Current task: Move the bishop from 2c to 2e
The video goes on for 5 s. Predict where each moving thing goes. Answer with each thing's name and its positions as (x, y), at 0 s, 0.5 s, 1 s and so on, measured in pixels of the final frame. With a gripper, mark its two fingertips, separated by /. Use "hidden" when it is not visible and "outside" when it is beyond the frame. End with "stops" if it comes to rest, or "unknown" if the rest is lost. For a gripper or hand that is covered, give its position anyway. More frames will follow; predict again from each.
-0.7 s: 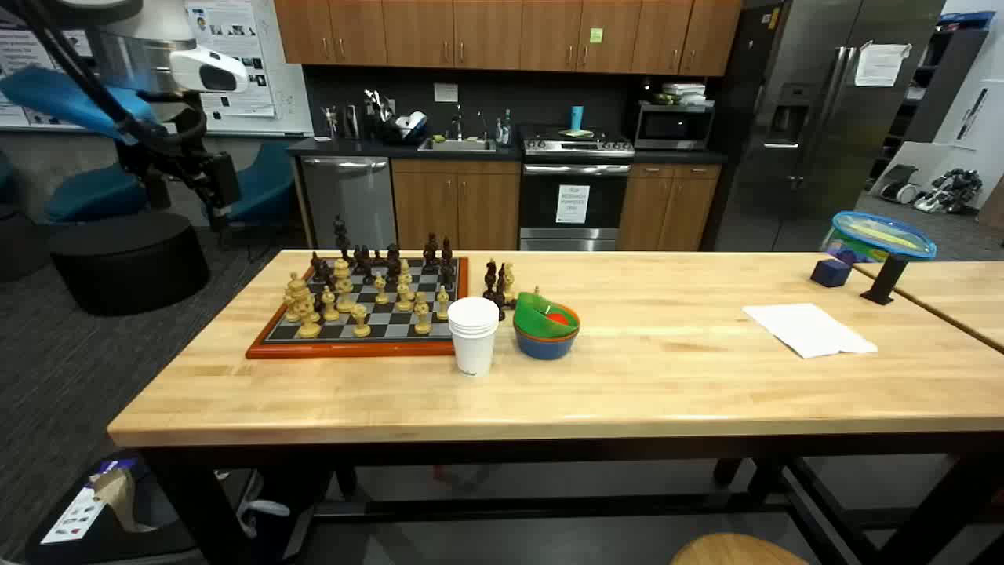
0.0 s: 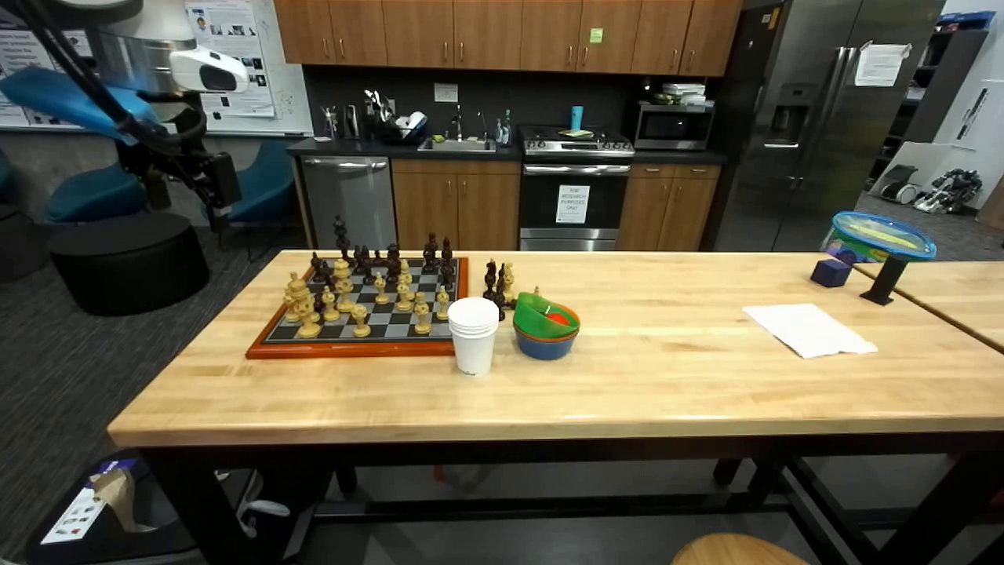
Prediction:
black robot gripper: (166, 221)/(221, 234) (217, 225)/(282, 237) (268, 229)/(342, 240) (320, 237)/(385, 239) (346, 243)/(413, 243) (356, 250)/(422, 250) (367, 272)/(436, 272) (386, 280)/(454, 280) (409, 283)/(466, 284) (422, 284)/(466, 285) (425, 284)/(457, 285)

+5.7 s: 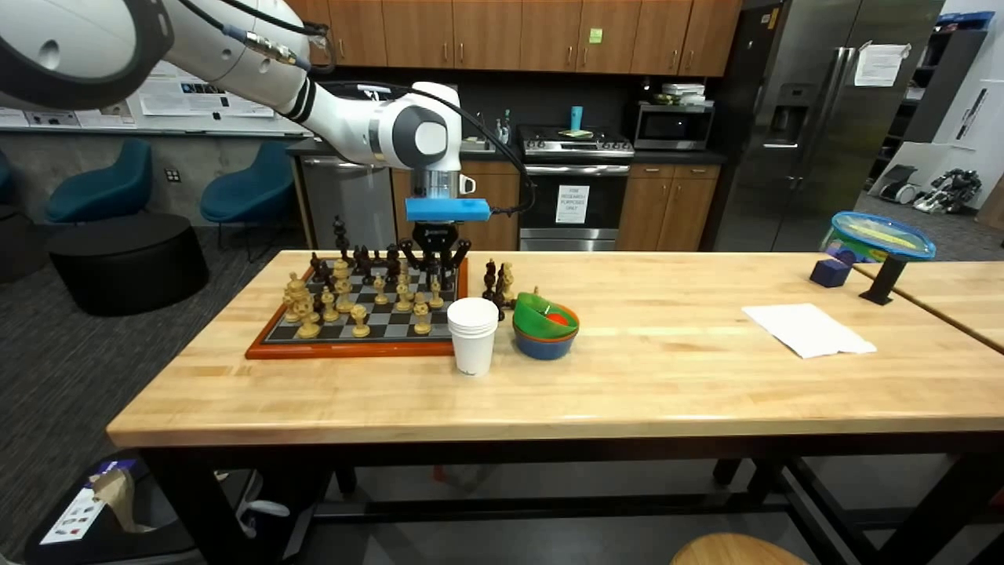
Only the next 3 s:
black robot gripper: (430, 284)/(442, 284) (429, 279)/(441, 279) (431, 277)/(443, 277) (432, 275)/(449, 276) (423, 269)/(453, 269) (415, 262)/(457, 263) (409, 257)/(460, 259)

